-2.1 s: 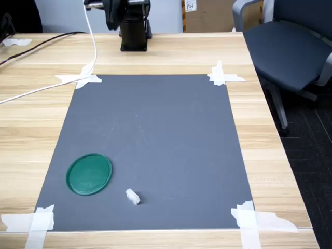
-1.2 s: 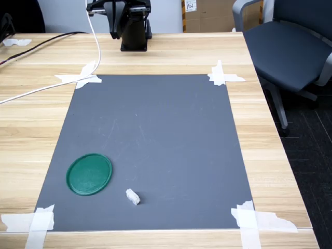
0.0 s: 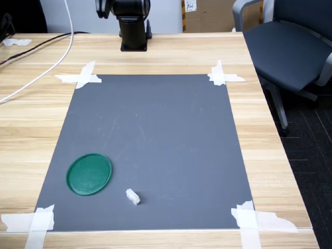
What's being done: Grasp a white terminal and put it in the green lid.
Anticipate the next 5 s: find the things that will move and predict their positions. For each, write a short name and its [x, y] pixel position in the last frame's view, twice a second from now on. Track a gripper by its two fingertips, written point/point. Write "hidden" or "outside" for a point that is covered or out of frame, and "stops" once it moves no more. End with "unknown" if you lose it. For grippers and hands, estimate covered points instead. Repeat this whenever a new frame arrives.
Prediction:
black robot gripper: [101, 18]/[106, 18] [106, 18]/[112, 18] [116, 15]/[121, 15] [129, 25]/[135, 24] [110, 57]/[137, 47] [97, 96]/[132, 82] [92, 146]/[130, 127] [103, 173]/[138, 154] [114, 201]/[146, 181] [118, 209]/[148, 188] [121, 212]/[146, 194]

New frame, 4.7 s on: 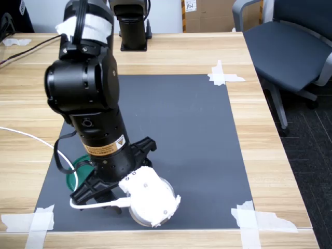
black robot gripper: [120, 213]/[149, 191] [122, 211]/[143, 196] [124, 210]/[138, 200] [123, 210]/[131, 204] [101, 195]/[110, 190] [85, 176]/[94, 171] [82, 172]/[90, 168] [81, 174]/[91, 169] [61, 177]/[101, 162] [64, 128]/[83, 122] [75, 55]/[82, 55]

